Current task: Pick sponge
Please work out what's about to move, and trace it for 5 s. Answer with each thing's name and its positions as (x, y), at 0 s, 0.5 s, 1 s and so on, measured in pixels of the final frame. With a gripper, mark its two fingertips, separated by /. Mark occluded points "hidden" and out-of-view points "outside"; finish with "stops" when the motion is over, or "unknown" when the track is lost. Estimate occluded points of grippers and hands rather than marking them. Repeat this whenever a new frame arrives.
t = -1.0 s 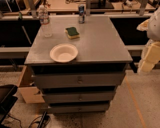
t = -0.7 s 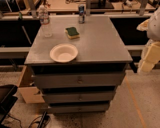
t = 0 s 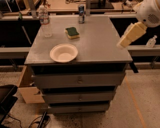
robot gripper with yellow fingers: (120, 48)/(118, 46) (107, 30)/(105, 28) (101, 21)/(100, 18) (87, 22)/(86, 19) (75, 24)/(73, 21) (65, 27)/(64, 24) (63, 29)/(62, 27) (63, 31)/(63, 29) (64, 34)/(64, 31) (64, 37)/(65, 31) (66, 37)/(66, 31)

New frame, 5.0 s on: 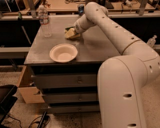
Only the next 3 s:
green and yellow sponge: (72, 33) (74, 32) (74, 32) (74, 27) (74, 23) (81, 14) (90, 8)
robot gripper with yellow fingers: (66, 37)/(66, 31) (69, 35)/(69, 30) (69, 35)/(70, 30) (70, 31)/(70, 26) (70, 27)/(71, 22) (77, 20)/(77, 14) (85, 14)/(84, 8)

